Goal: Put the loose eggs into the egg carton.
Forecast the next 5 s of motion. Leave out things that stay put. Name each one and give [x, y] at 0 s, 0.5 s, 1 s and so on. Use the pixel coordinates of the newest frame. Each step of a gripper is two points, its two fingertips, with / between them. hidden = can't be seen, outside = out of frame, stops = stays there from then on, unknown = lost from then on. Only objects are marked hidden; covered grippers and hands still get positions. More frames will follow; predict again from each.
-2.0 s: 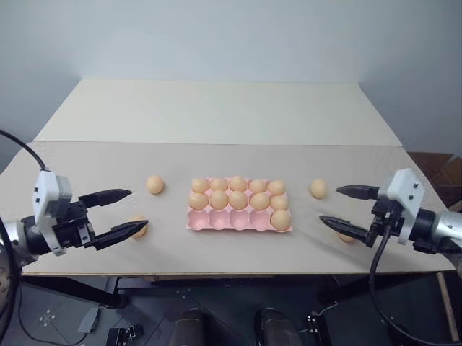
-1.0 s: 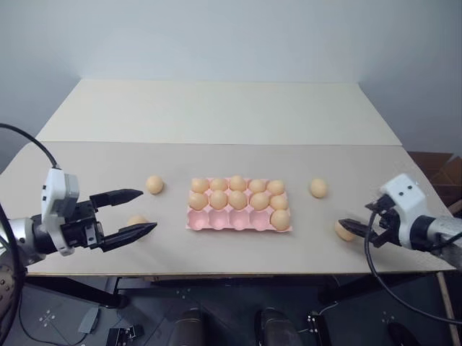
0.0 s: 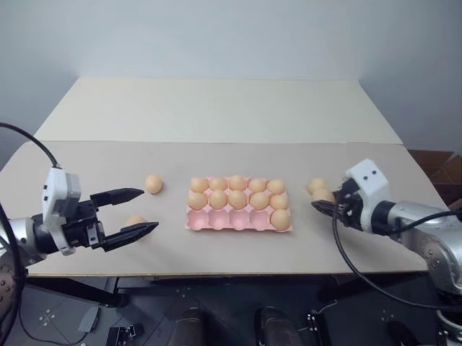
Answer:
beige egg: [323, 198] [262, 213] [261, 218] [258, 217] stops
beige egg: [318, 187] [317, 187] [319, 188] [316, 186] [315, 186] [307, 184] [255, 195] [237, 210] [233, 217] stops
beige egg: [153, 184] [152, 185] [154, 184] [152, 185] [150, 186] stops
left gripper: [144, 191]/[159, 223] [144, 191]/[160, 223] [135, 197]/[150, 230] [119, 201]/[134, 231] [121, 199]/[138, 228] [123, 200]/[139, 229] [125, 200]/[141, 230] [127, 199]/[142, 230] [112, 206]/[129, 235] [88, 220]/[107, 246] [95, 223]/[113, 243]
right gripper: [329, 193]/[311, 203] [269, 206]/[253, 220] [308, 188]/[287, 210] [354, 196]/[331, 217] [335, 173]/[310, 188] [312, 177]/[292, 189] [261, 187]/[244, 203] [253, 180]/[235, 203] [298, 179]/[280, 204] [329, 194]/[315, 221] [323, 191]/[308, 219]

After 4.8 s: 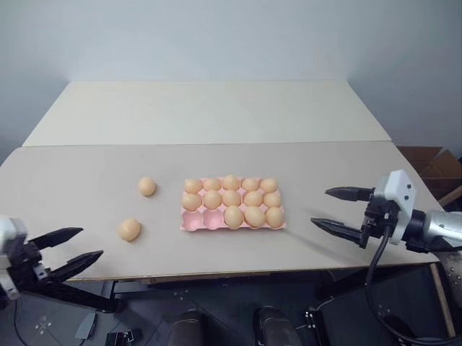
beige egg: [129, 229] [135, 216] [142, 203] [178, 202] [207, 215] [214, 217] stops
beige egg: [147, 187] [149, 186] [150, 185] hidden hidden [148, 186] [149, 186] [149, 186] [149, 186] [161, 177] [185, 206]
left gripper: [84, 229]/[103, 252] [112, 213]/[128, 230] [140, 196]/[154, 209] [170, 187]/[186, 204] [186, 187]/[204, 210] [130, 202]/[149, 225] [105, 210]/[127, 231] [119, 196]/[146, 211] [140, 178]/[173, 183] [159, 169]/[179, 177] [194, 194]/[204, 209]
right gripper: [325, 192]/[310, 220] [320, 190]/[305, 219] [314, 189]/[299, 217] [311, 187]/[295, 214] [310, 183]/[292, 210] [309, 187]/[294, 215] [308, 190]/[294, 218] [305, 188]/[291, 216] [302, 185]/[287, 213] stops

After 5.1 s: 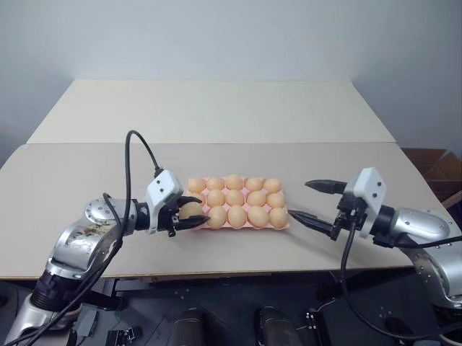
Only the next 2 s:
left gripper: [202, 201]/[210, 218] [154, 170]/[173, 197] [108, 207]/[125, 236] [108, 206]/[127, 234] [109, 202]/[129, 228]
right gripper: [305, 184]/[287, 211] [305, 183]/[287, 210] [311, 187]/[297, 216] [308, 191]/[295, 220] [308, 194]/[296, 222]

